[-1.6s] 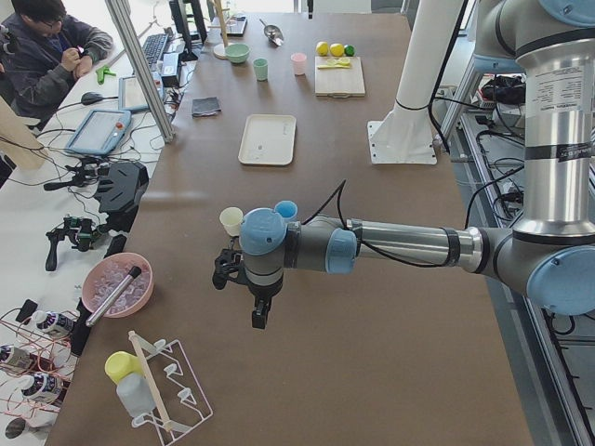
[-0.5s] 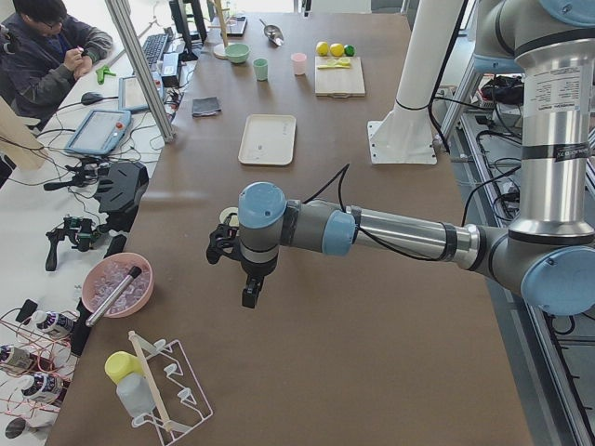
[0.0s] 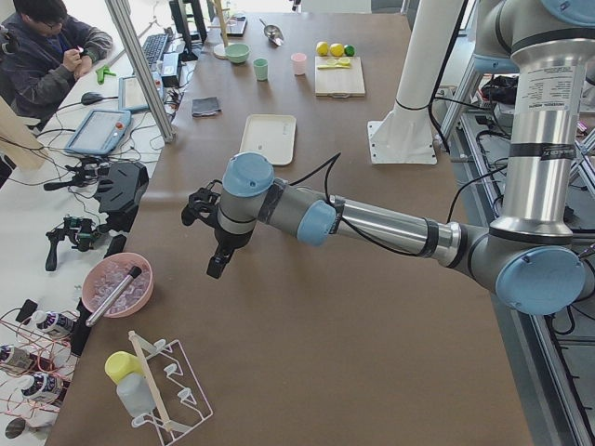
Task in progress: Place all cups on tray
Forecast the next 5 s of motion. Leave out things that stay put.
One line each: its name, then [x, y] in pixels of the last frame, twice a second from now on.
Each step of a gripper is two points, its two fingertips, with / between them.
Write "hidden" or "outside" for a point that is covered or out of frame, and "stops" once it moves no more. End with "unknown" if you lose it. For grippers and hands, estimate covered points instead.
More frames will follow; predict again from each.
cream cup: hidden hidden [232, 222] [232, 222] [232, 222] hidden hidden hidden [255, 146] hidden hidden
robot's left gripper: [219, 276]/[236, 247] [212, 266]/[230, 239] [215, 247]/[226, 220] [218, 241]/[227, 217] [225, 239]/[233, 220] [231, 224]/[232, 222] [233, 183]/[234, 182] [247, 152]/[248, 151] [251, 150]/[251, 150] [255, 152]/[255, 149] [247, 160]/[253, 145]
robot's right gripper: [294, 13]/[291, 4] [287, 14]/[285, 6] [277, 29]/[277, 23] [275, 38]/[275, 30] stops

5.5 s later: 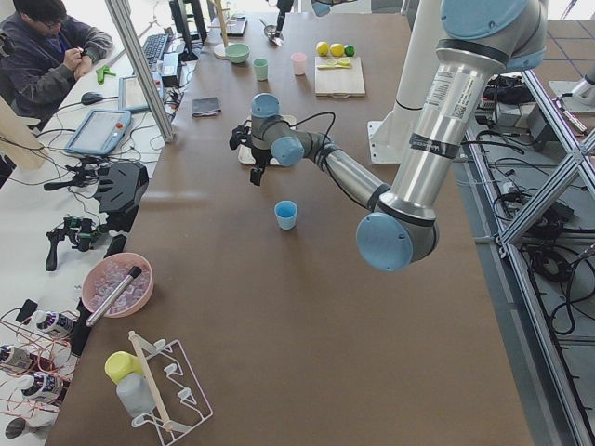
blue cup: [286, 215] [286, 215] [286, 215] [286, 215] [283, 198] [280, 181] [279, 163] [278, 145] [277, 140] [275, 143] [274, 144]
robot's left gripper: [257, 185]/[266, 167] [271, 220]/[283, 201] [275, 232]/[286, 214] [276, 227]/[283, 216] [277, 217]/[279, 215] [274, 203]/[274, 203] [274, 155]/[274, 155] [274, 143]/[274, 143] [268, 145]/[269, 143] [266, 149]/[271, 134] [239, 166]/[250, 148]

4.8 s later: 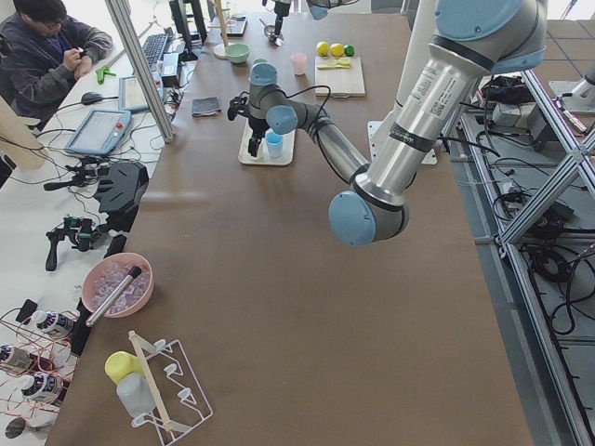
green cup: [260, 70] [260, 70] [260, 70] [260, 71] [258, 76] [256, 80] [257, 93] [259, 111] stops
robot's left gripper: [254, 156]/[262, 139] [216, 189]/[231, 169] [220, 260]/[236, 234] [222, 268]/[239, 242] [224, 269]/[240, 243] [225, 269]/[241, 243] stops
robot's right gripper: [274, 43]/[275, 36] [267, 54]/[269, 46] [261, 63]/[262, 54] [263, 67]/[263, 60] [262, 68]/[262, 67] [257, 82]/[257, 81] [259, 101]/[260, 101] [260, 106]/[261, 103] [256, 90]/[259, 82] [278, 57]/[277, 49] [294, 50]/[292, 42]

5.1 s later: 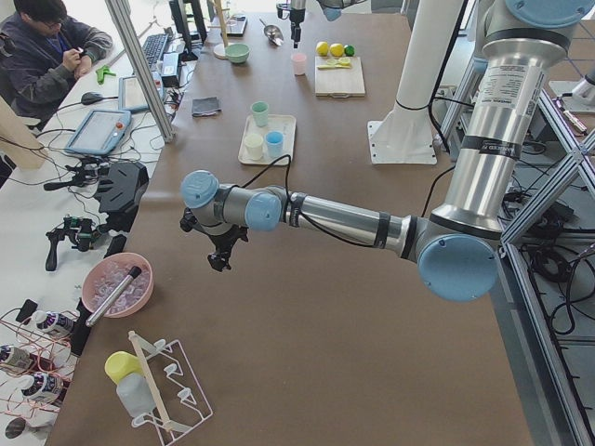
pink cup: [298, 64] [298, 64] [299, 65] [299, 65] [297, 65] [296, 65] [289, 83] [281, 106] [280, 117] stops
robot's left gripper: [228, 268]/[245, 242] [228, 267]/[245, 242] [228, 267]/[245, 242] [228, 267]/[245, 242] [229, 267]/[245, 242] [229, 266]/[245, 241] [230, 267]/[246, 242] [230, 268]/[246, 243] [230, 268]/[247, 243] [230, 273]/[246, 247] [224, 312]/[241, 282]
robot's right gripper: [295, 50]/[292, 42] [294, 56]/[292, 49] [293, 57]/[291, 50] [296, 59]/[294, 53] [297, 63]/[296, 59] [293, 62]/[293, 62] [283, 84]/[283, 83] [281, 105]/[281, 105] [277, 109]/[279, 104] [267, 92]/[271, 83] [264, 35]/[264, 24]

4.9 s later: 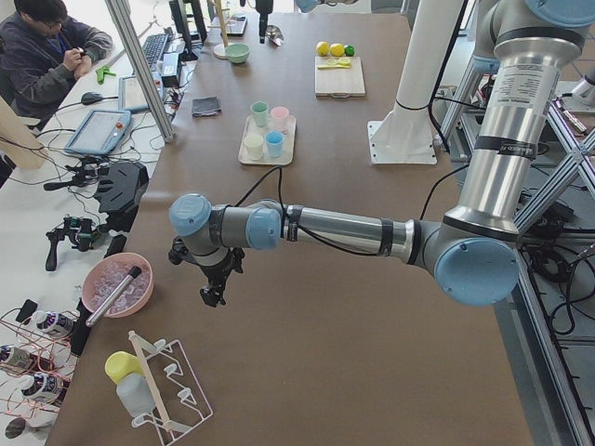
robot's left gripper: [223, 305]/[239, 276] [232, 336]/[250, 302] [233, 330]/[252, 297] [238, 321]/[258, 289] [242, 323]/[262, 291] stops
robot's right gripper: [263, 42]/[264, 32] [280, 13]/[277, 3] [299, 16]/[298, 7] stops

